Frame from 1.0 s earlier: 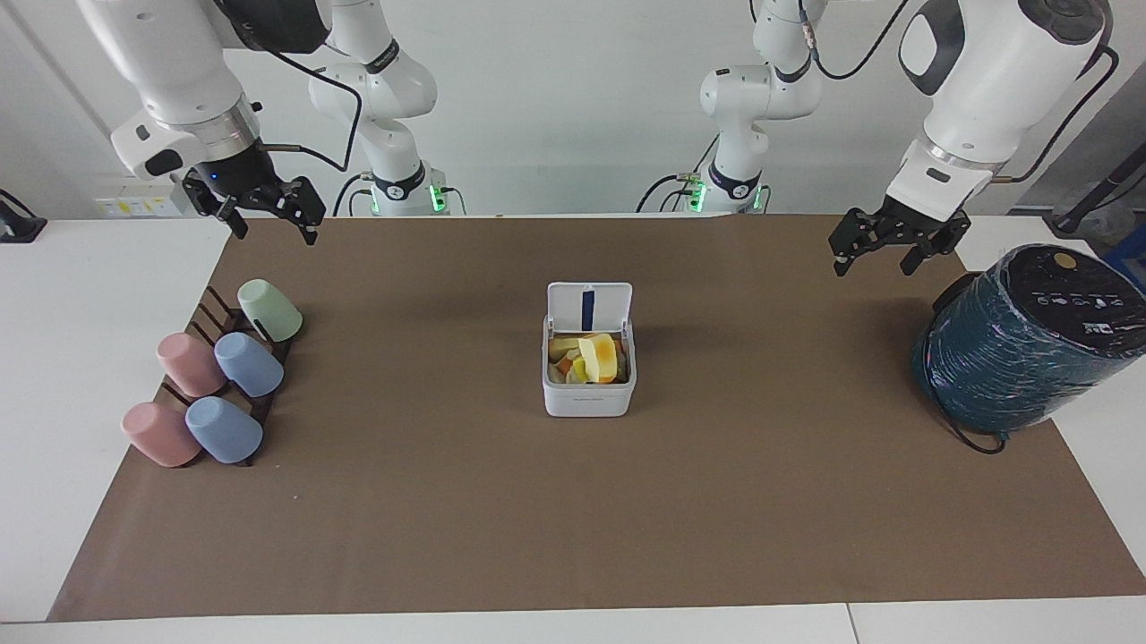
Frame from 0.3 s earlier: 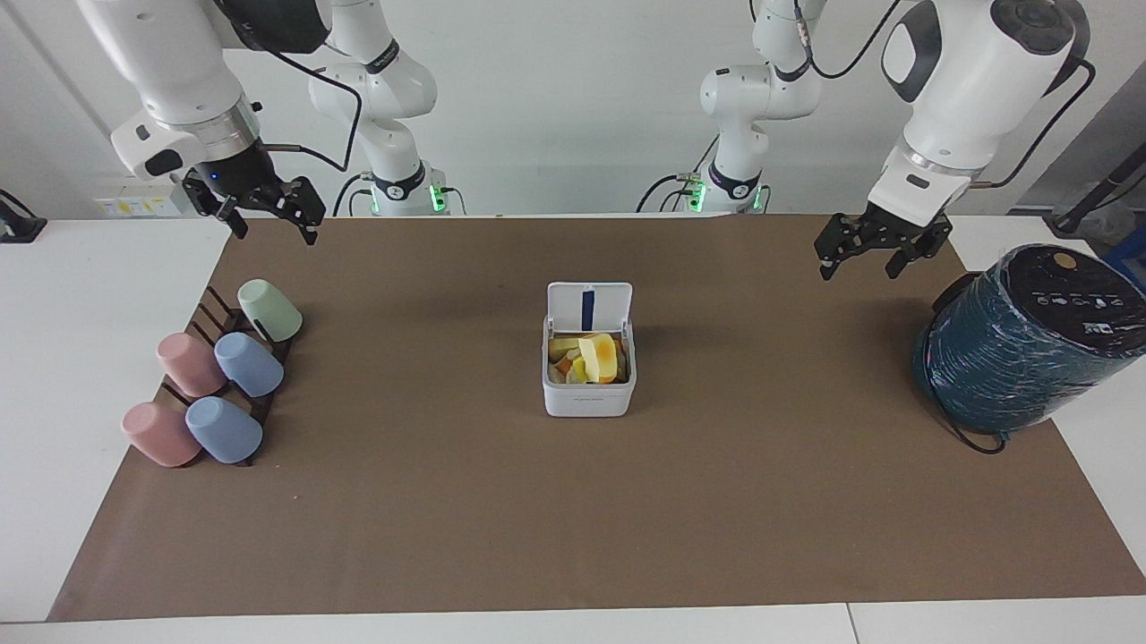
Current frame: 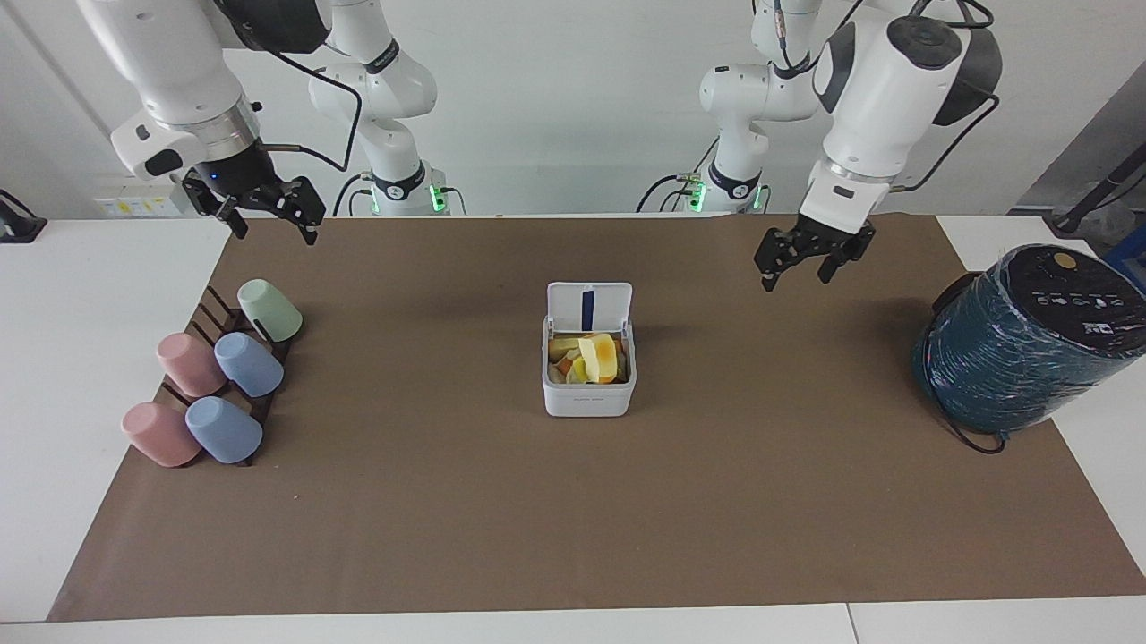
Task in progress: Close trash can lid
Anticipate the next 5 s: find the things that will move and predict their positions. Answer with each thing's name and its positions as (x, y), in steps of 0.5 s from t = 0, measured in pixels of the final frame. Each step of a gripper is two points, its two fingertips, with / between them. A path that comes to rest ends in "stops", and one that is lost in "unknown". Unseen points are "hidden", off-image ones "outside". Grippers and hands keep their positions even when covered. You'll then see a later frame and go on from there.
white trash can lid: (589, 308) (589, 308) (589, 308) (588, 321) (587, 338) (587, 348) stops
robot's left gripper: (769, 287)/(821, 279) (677, 268)/(686, 267) (596, 261)/(601, 260) (600, 319)/(604, 318) (605, 353)/(609, 352) (601, 378)/(604, 377) (600, 383)/(604, 382) (599, 383)/(604, 381) (649, 380)/(656, 376) (754, 350)/(764, 347) (846, 312)/(861, 311)

